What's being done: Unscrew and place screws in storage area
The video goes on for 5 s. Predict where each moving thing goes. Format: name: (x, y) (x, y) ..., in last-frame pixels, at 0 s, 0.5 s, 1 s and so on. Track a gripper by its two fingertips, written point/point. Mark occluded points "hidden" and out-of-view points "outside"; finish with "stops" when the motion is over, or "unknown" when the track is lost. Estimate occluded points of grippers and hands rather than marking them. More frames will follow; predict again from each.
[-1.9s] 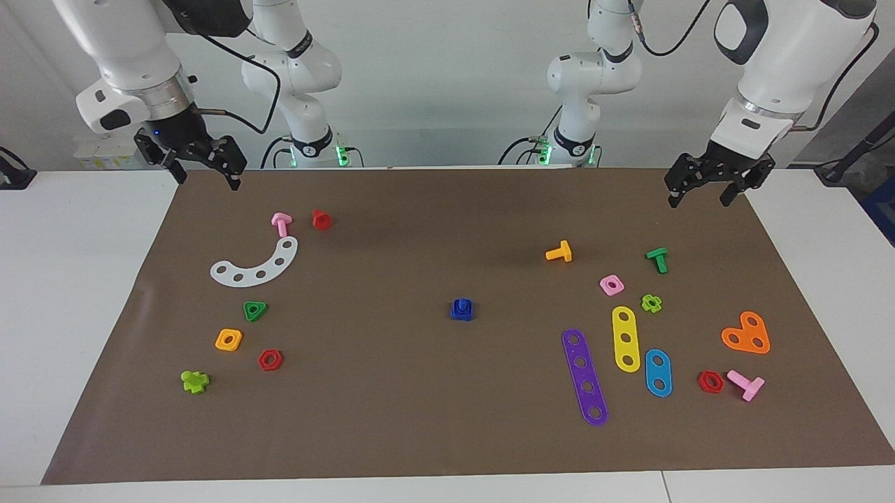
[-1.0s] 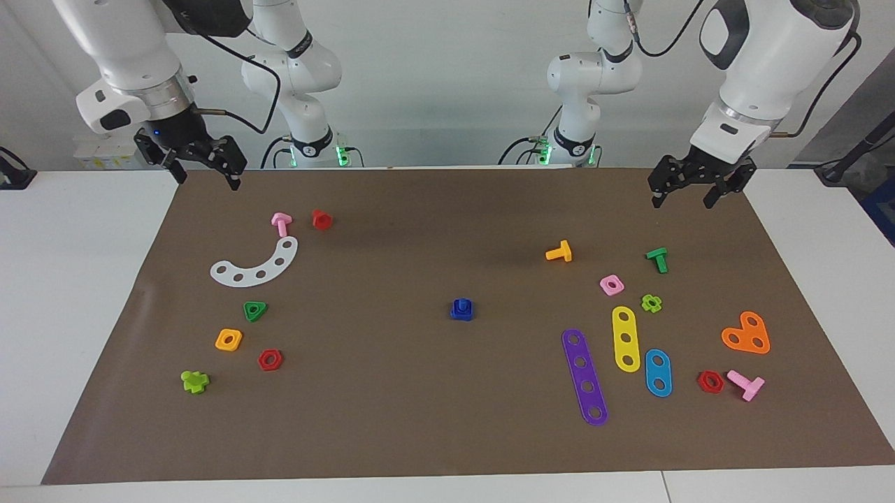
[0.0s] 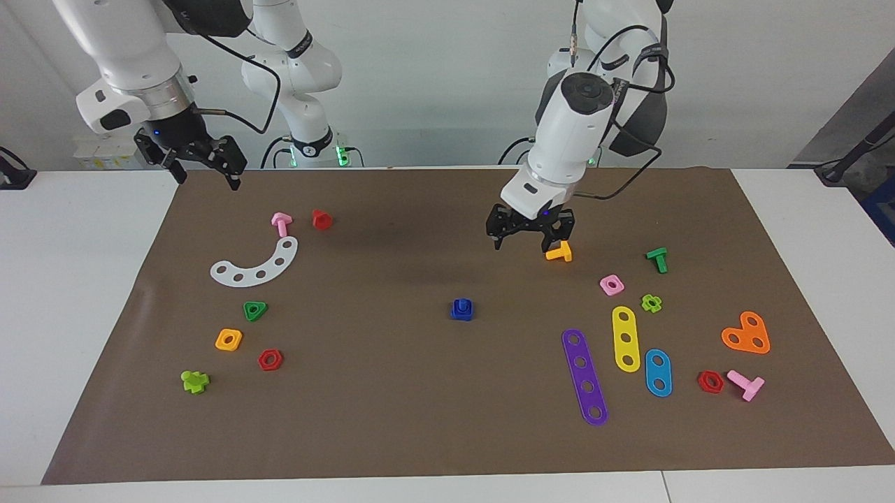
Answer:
robot's left gripper: (501, 246)/(544, 248) (454, 283)/(494, 285) (440, 299)/(477, 302) (442, 301)/(478, 305) (444, 304)/(478, 308) (446, 305)/(477, 308) (449, 306)/(474, 308) stops

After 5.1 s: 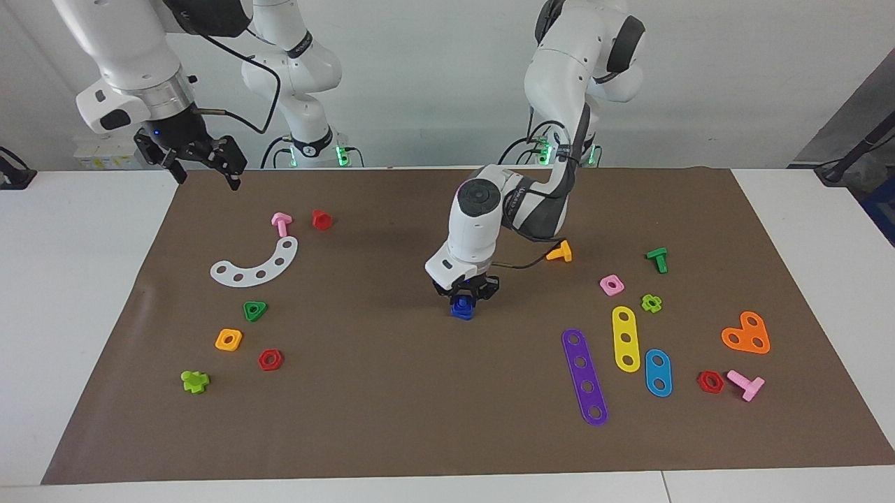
blue square nut: (463, 303) (461, 300) (480, 304) (560, 326) (579, 310) stops
blue screw: (461, 310) (459, 310) (457, 309) (457, 309) (457, 309) (457, 309) (457, 309) (457, 309) (451, 309) (385, 315) (303, 320)
robot's left gripper: (452, 302)/(471, 304) (449, 298)/(468, 300) (468, 303)/(488, 304) (548, 322)/(568, 325) (576, 301)/(595, 307) (577, 294)/(611, 304) (631, 270)/(674, 277) (678, 217)/(723, 220) (680, 187)/(726, 187) stops
robot's right gripper: (184, 180)/(234, 186) (182, 180)/(233, 186) (184, 180)/(234, 186) (187, 186)/(238, 191) (304, 254)/(352, 254) (418, 289)/(459, 290) (441, 307)/(471, 306) (447, 309)/(469, 309) (455, 309)/(463, 309) (373, 313)/(382, 313) (282, 320)/(290, 321)

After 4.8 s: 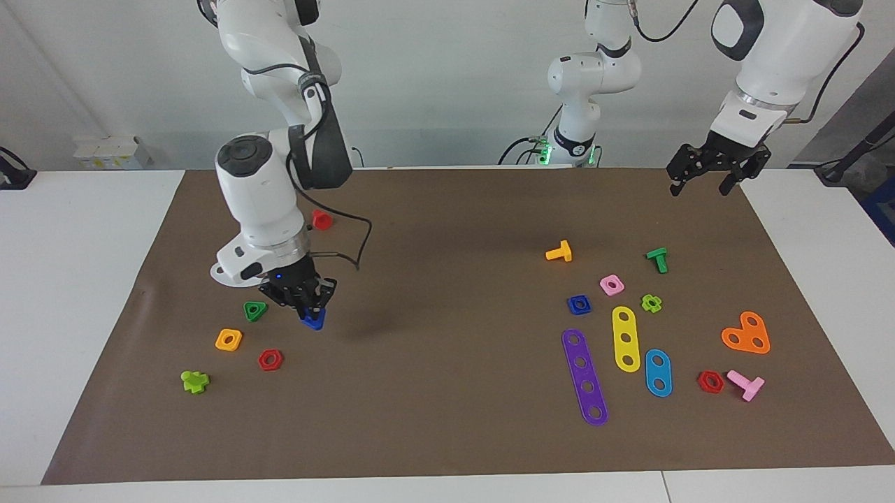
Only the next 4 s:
blue screw: (313, 319) (291, 323) (295, 317) (295, 312) stops
robot's right gripper: (302, 316)/(311, 317) (284, 322)/(292, 322) (287, 315)/(295, 316) (288, 310)/(296, 311) (265, 308)/(299, 309) (209, 249)/(256, 253) (192, 193)/(242, 197) (178, 185)/(226, 192) (175, 182)/(223, 189)

